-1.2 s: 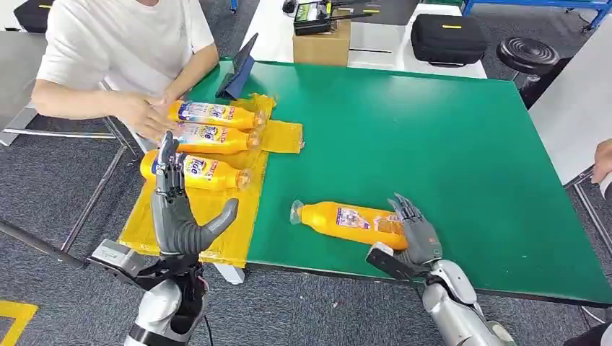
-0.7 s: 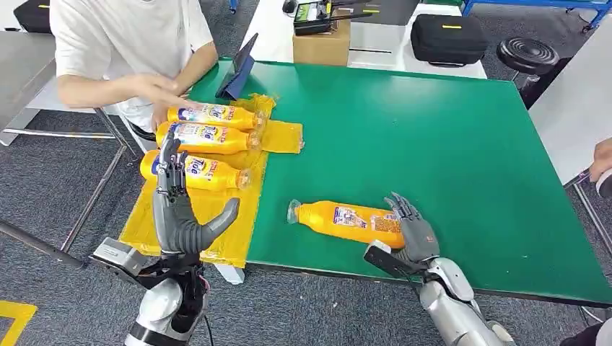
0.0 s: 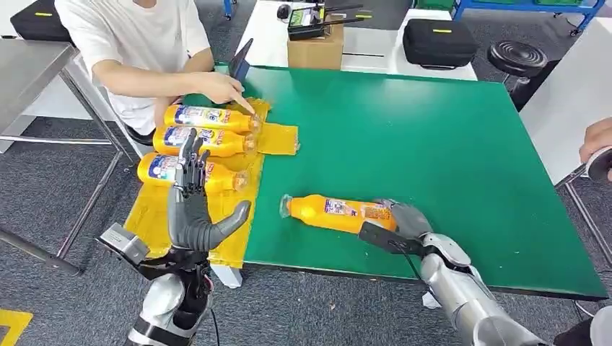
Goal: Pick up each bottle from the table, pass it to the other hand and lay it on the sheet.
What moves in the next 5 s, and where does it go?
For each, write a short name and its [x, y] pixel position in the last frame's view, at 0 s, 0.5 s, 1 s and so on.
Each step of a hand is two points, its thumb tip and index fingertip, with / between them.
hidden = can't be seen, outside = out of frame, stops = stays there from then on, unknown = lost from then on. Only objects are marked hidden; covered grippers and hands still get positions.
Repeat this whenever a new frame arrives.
orange detergent bottle: [341, 214] [359, 195] [377, 177] [372, 171] [277, 221] [252, 235] [256, 238] [244, 220] [229, 197] [214, 174] [205, 197]
left robot hand: [247, 203]/[194, 129] [251, 216]/[209, 150] [256, 229]/[224, 170] [266, 245]/[240, 189] [298, 269]/[265, 200] [291, 258]/[268, 177] [284, 261]/[261, 202] [263, 243]/[243, 192] [239, 218]/[223, 174] [214, 194]/[202, 155] [216, 208]/[211, 176]
right robot hand: [371, 230]/[376, 201] [377, 224]/[393, 193] [383, 217]/[410, 186] [374, 220]/[407, 184] [310, 260]/[323, 205] [293, 275]/[301, 219] [293, 277]/[300, 222] [315, 272]/[330, 205] [343, 266]/[368, 182] [371, 260]/[406, 160] [383, 257]/[415, 163]
human hand (person in white shirt) on the left: [242, 90]/[255, 113] outside outside outside outside outside outside outside outside [172, 78]/[178, 70] [171, 78]/[177, 69]

